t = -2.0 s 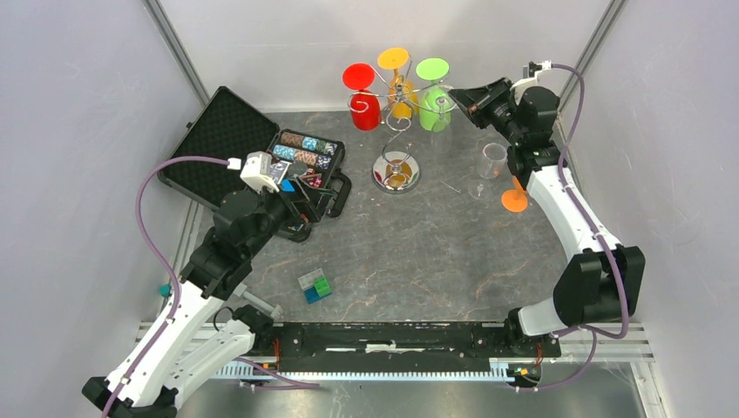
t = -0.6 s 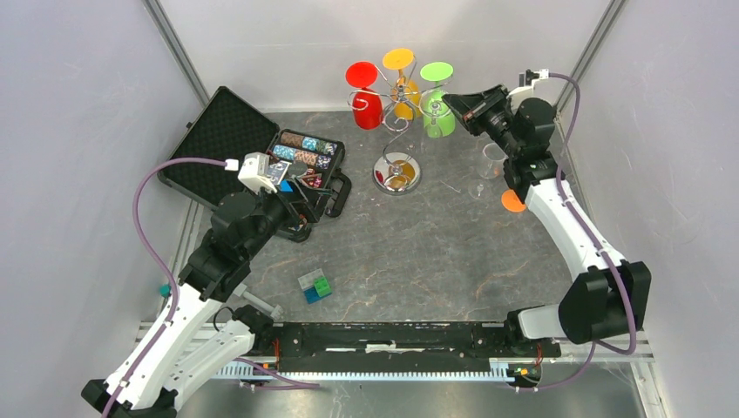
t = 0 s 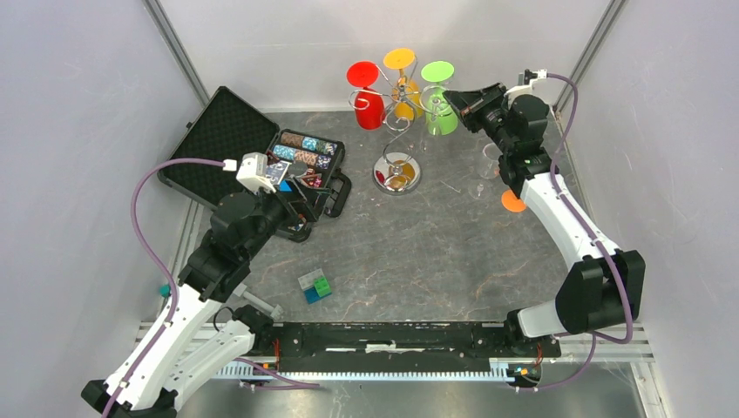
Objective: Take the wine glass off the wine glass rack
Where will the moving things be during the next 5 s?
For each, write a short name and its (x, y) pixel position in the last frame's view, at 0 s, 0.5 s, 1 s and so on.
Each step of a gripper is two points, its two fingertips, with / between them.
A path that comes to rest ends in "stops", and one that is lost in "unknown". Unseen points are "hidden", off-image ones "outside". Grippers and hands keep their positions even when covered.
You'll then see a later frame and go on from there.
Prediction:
clear wine glass: (431, 122) (442, 118) (439, 117) (447, 103) (453, 120) (456, 145) (460, 170) (453, 189) (446, 200) stops
red wine glass: (366, 97) (366, 113) stops
robot's left gripper: (299, 192)/(328, 189) (299, 192)/(327, 189) (299, 192)/(327, 189) (299, 192)/(328, 189) (299, 192)/(328, 189) (303, 194)/(331, 192) (359, 196)/(375, 212) (430, 210)/(437, 245) (441, 190)/(450, 221) (448, 202)/(451, 215) (451, 208)/(451, 208)
robot's right gripper: (448, 93)/(448, 93) (460, 89)/(460, 89) (455, 88)/(455, 88) (463, 74)/(463, 74) (482, 92)/(482, 92) (491, 99)/(491, 99) (482, 146)/(482, 146) (464, 180)/(464, 180) (457, 187)/(457, 187) stops

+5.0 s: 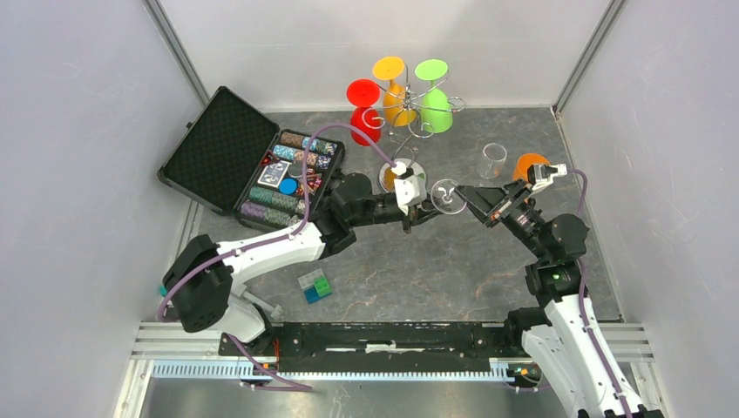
clear wine glass: (443, 202) (440, 192) (420, 159) (417, 149) (422, 148) (425, 147) (429, 140) (436, 130) (437, 131) (432, 162) (438, 189)
robot's left gripper: (451, 208)/(451, 208) (449, 192)/(449, 193) (421, 140)/(421, 140) (406, 119)/(406, 119) (407, 117)/(407, 117) (413, 120)/(413, 120) (412, 118)/(413, 119) (416, 124)/(421, 132) (413, 147)/(421, 162) (341, 167)/(360, 207) (318, 164)/(348, 195)
robot's right gripper: (456, 187)/(455, 188) (462, 182)/(465, 188) (460, 185)/(468, 185) (465, 182)/(463, 174) (468, 184)/(464, 177) (463, 175)/(461, 171) (464, 167)/(464, 167) (467, 155)/(467, 155) (474, 140)/(474, 140) (477, 173)/(477, 173) (463, 213)/(463, 213)

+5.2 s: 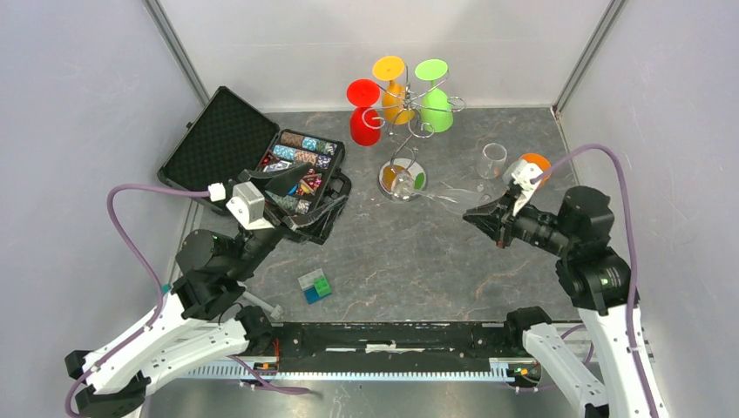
clear wine glass: (442, 197) (497, 210) (531, 200) (544, 201) (553, 185) (559, 171) (557, 165) stops
robot's left gripper: (315, 164)/(347, 193) (291, 165)/(326, 190) (293, 169)/(328, 193) (293, 169)/(328, 193) (295, 170)/(330, 194) (297, 169)/(332, 193) (295, 168)/(331, 191) (292, 167)/(328, 189) (282, 165)/(319, 176) (326, 145)/(361, 154) (325, 115)/(349, 106)
robot's right gripper: (465, 212)/(465, 212) (499, 220)/(499, 220) (522, 210)/(522, 210) (532, 207)/(532, 207) (556, 178)/(556, 178) (560, 169)/(560, 169) (555, 161)/(567, 163) (554, 149)/(572, 153) (556, 127)/(577, 131) (532, 149)/(552, 151) (508, 158)/(518, 159)

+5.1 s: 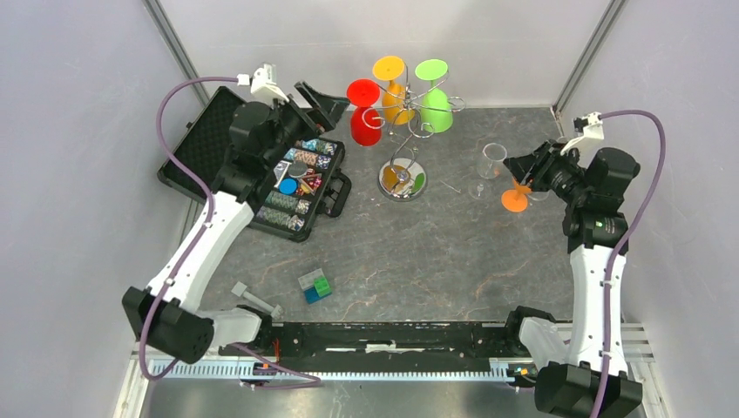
red wine glass: (365, 113) (365, 112) (365, 109) (361, 105) (365, 106) (368, 107) (359, 106) (335, 102) (352, 106) (402, 128) (413, 134)
robot's left gripper: (324, 110)/(347, 100) (345, 101)/(356, 90) (359, 94)/(359, 93) (357, 88)/(357, 88) (353, 79)/(353, 79) (365, 77)/(365, 77) (355, 96)/(355, 96) (318, 94)/(318, 94) (318, 94)/(318, 94) (363, 115)/(363, 115) (372, 120)/(372, 120)
robot's right gripper: (506, 160)/(516, 160) (488, 173)/(495, 173) (487, 175)/(493, 175) (488, 176)/(493, 177) (488, 177)/(493, 177) (488, 177)/(493, 177) (485, 178)/(494, 179) (474, 179)/(491, 178) (456, 181)/(469, 168) (456, 180)/(460, 162) (452, 177)/(446, 152)

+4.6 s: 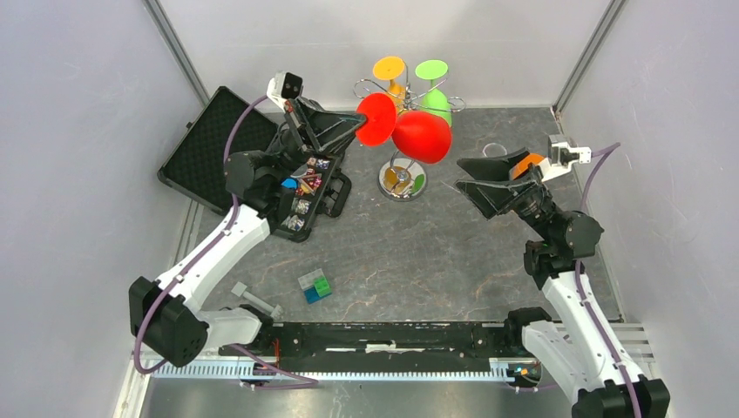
red wine glass: (405, 129) (414, 135) (422, 140) (433, 146) (448, 163) (462, 181) (478, 199) (486, 211) (482, 212) stops
robot's left gripper: (365, 114)/(365, 114) (373, 121)/(373, 121) (371, 123)/(367, 121) (374, 134)/(343, 132) (351, 152)/(351, 191) (349, 169)/(356, 208) (350, 170)/(360, 207) (350, 168)/(361, 204) (350, 167)/(361, 203) (349, 157)/(366, 185) (313, 116)/(342, 116)
robot's right gripper: (456, 178)/(459, 160) (454, 179)/(447, 152) (454, 171)/(454, 171) (455, 162)/(455, 162) (448, 183)/(448, 183) (450, 199)/(450, 199) (479, 214)/(479, 214) (483, 223)/(483, 223) (477, 221)/(477, 221) (470, 216)/(487, 209) (469, 196)/(495, 189)

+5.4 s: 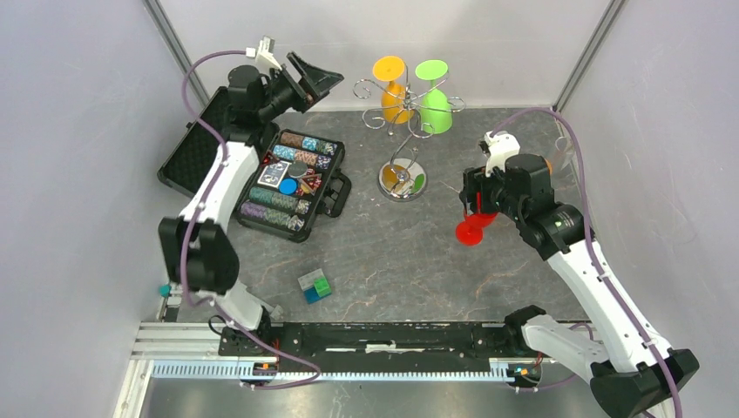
yellow-orange wine glass: (394, 90) (394, 91) (393, 91) (394, 91) (394, 89) (392, 79) (396, 70) (402, 73) (403, 80) (395, 86) (387, 84)
robot's left gripper: (329, 89)/(341, 77) (360, 73)/(358, 59) (381, 73)/(381, 67) (380, 70)/(380, 65) (380, 67)/(380, 67) (378, 54)/(378, 54) (383, 46)/(383, 46) (392, 52)/(392, 52) (391, 58)/(391, 58) (381, 60)/(381, 60) (362, 59)/(362, 59)
robot's right gripper: (462, 194)/(486, 187) (457, 198)/(480, 191) (457, 199)/(479, 192) (457, 199)/(479, 192) (457, 201)/(479, 194) (455, 200)/(477, 194) (455, 200)/(477, 193) (455, 201)/(477, 194) stops

